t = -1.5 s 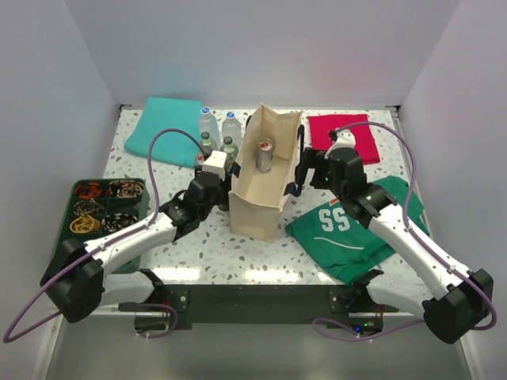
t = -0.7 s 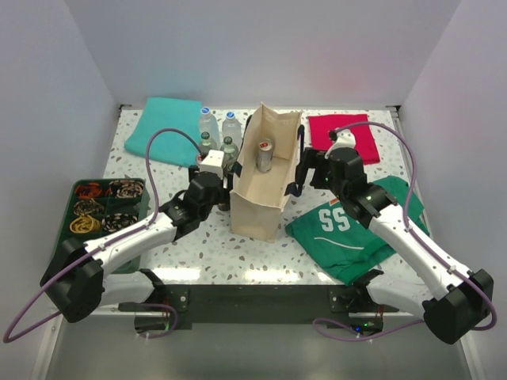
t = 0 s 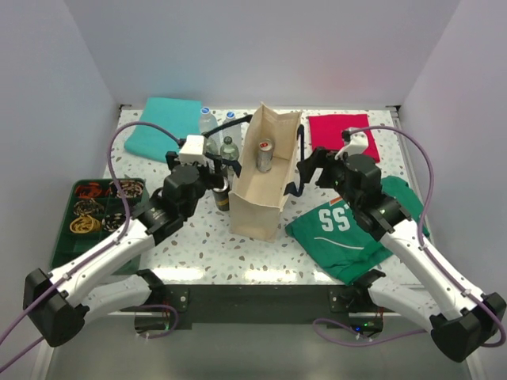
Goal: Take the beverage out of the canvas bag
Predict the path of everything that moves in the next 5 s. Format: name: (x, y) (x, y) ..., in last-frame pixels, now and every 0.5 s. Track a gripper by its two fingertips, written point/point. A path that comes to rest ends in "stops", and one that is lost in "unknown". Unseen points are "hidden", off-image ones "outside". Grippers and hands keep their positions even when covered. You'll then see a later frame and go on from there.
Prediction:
robot's left gripper: (191, 161)/(220, 164) (191, 138)/(223, 143) (154, 140)/(191, 138) (222, 122)/(252, 134) (252, 129)/(277, 144) (263, 137)/(285, 151) (257, 139)/(280, 151) (256, 142)/(279, 154) (258, 143)/(279, 154) (261, 146)/(274, 152) (260, 147)/(273, 153)
robot's right gripper: (298, 163)/(323, 164) (287, 171)/(300, 170) (287, 169)/(303, 169) (291, 168)/(302, 168) (294, 167)/(308, 166) (295, 168)/(310, 167) stops

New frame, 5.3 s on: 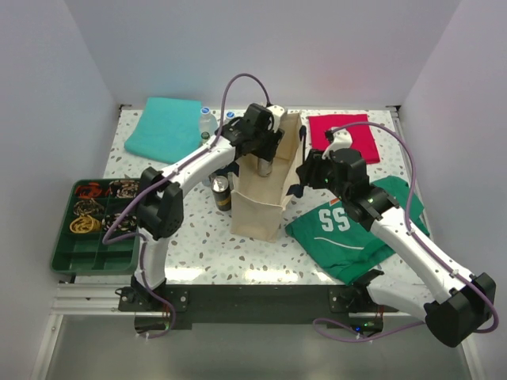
silver beverage can: (265, 159) (266, 146) (255, 134) hidden (237, 129) (232, 122) hidden hidden (200, 181) hidden hidden
beige canvas bag: (266, 174) (266, 174) (268, 174) (269, 175) (272, 174) (280, 173) stops
robot's left gripper: (260, 147)/(274, 154) (262, 134)/(275, 141) (246, 123)/(262, 131) (228, 126)/(245, 134) (221, 122)/(239, 129) (219, 109)/(238, 117) (195, 124)/(215, 130) (178, 147)/(199, 151) (187, 171)/(206, 175) (191, 179)/(208, 182) (192, 183)/(209, 185)
robot's right gripper: (298, 169)/(310, 168) (296, 169)/(308, 169) (300, 169)/(300, 169) (304, 166)/(304, 166) (307, 166)/(308, 166) (314, 166)/(314, 166) (305, 166)/(325, 167) (306, 162)/(328, 162) (309, 158)/(332, 159) (312, 160)/(336, 160) (311, 160)/(336, 160)

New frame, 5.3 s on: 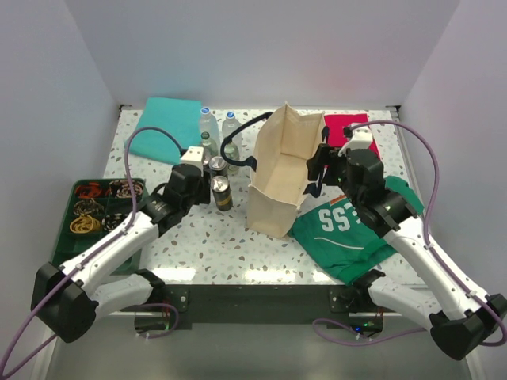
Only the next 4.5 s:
robot's left gripper: (190, 186)/(207, 188) (190, 186)/(206, 186) (193, 184)/(210, 185) (193, 185)/(209, 185) (193, 185)/(209, 185) (188, 180)/(211, 180) (183, 165)/(212, 166) (192, 137)/(221, 144) (159, 129)/(186, 126) (158, 135)/(185, 132)
robot's right gripper: (309, 161)/(334, 161) (307, 161)/(333, 162) (307, 162)/(333, 162) (307, 162)/(333, 162) (307, 162)/(333, 162) (307, 162)/(333, 162) (306, 162)/(333, 162) (321, 157)/(353, 158) (367, 156)/(397, 168) (367, 173)/(392, 188)

